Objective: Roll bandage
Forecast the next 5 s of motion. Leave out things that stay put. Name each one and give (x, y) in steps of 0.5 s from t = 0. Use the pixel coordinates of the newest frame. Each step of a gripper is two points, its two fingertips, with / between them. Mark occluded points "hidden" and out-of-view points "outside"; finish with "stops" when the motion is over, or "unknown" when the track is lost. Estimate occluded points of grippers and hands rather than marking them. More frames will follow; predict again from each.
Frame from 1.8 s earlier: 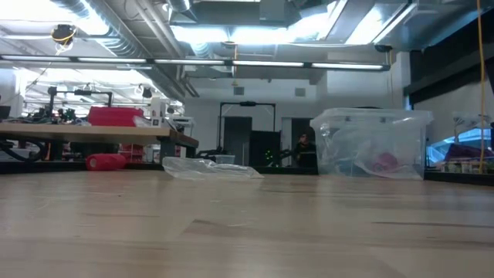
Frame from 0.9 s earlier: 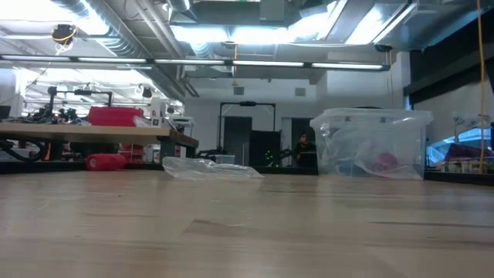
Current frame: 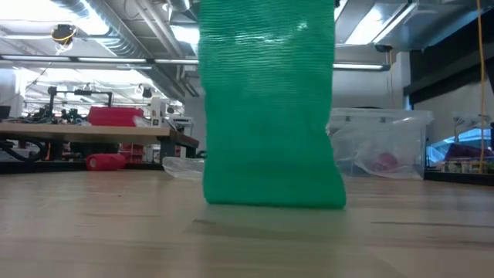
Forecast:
green bandage: (269, 97) (283, 72) (270, 38) (282, 42) (288, 33) (297, 26) (310, 36) (313, 40) (316, 43) (336, 41) (368, 36)
robot's right gripper: (274, 31)/(285, 47) outside outside outside outside outside outside (283, 2)/(283, 2) outside outside outside

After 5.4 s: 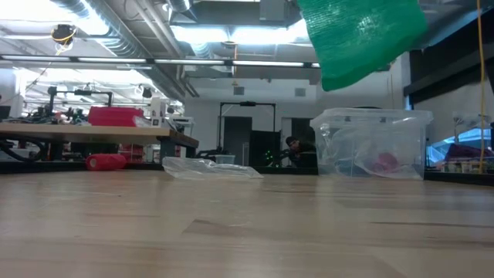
green bandage: (360, 37) (376, 32) hidden hidden hidden hidden hidden hidden hidden (288, 2) hidden
robot's right gripper: outside outside outside outside outside outside outside outside outside outside/(279, 4) outside

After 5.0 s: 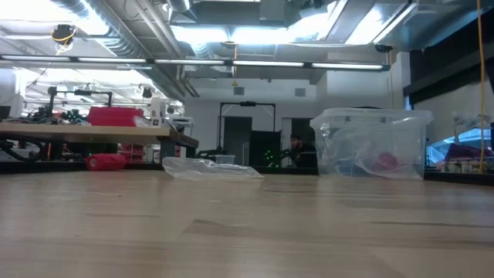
green bandage: hidden hidden hidden (280, 7) (254, 41) (239, 90) (264, 86) (284, 83) (269, 67) (277, 63) (283, 60)
robot's left gripper: outside outside outside outside (216, 28)/(216, 26) (215, 35)/(215, 32) outside outside outside outside outside
robot's right gripper: outside outside outside outside/(271, 5) (250, 48)/(259, 66) (269, 66)/(276, 85) outside/(308, 0) outside outside/(314, 15) (284, 9)/(277, 32) (274, 20)/(272, 26)

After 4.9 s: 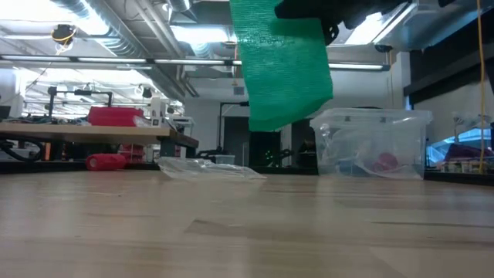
green bandage: (283, 60) hidden hidden hidden hidden hidden hidden (234, 2) (252, 7) (276, 6) (272, 3)
robot's right gripper: (274, 16)/(270, 31) outside/(299, 0) outside outside outside outside outside outside outside/(258, 17) outside/(257, 21) outside/(249, 12)

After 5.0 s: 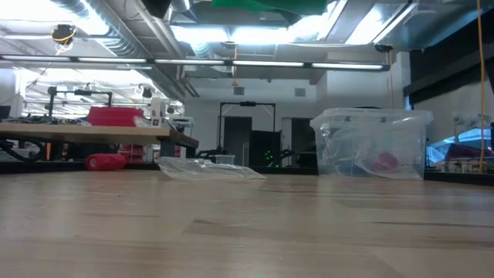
green bandage: (272, 3) (228, 6) (229, 63) (225, 18) (241, 10) (261, 17) (275, 20) (277, 17) hidden hidden hidden
robot's right gripper: outside/(249, 12) outside/(268, 20) outside outside outside outside outside outside outside outside outside

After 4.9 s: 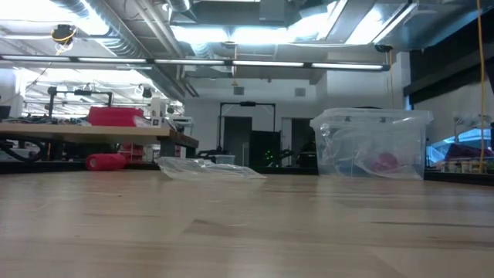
green bandage: hidden hidden hidden (257, 81) (260, 65) (263, 56) (267, 53) (278, 42) (284, 36) hidden hidden
robot's right gripper: outside outside outside outside outside outside/(343, 4) outside/(325, 16) (301, 18)/(296, 40) outside outside outside

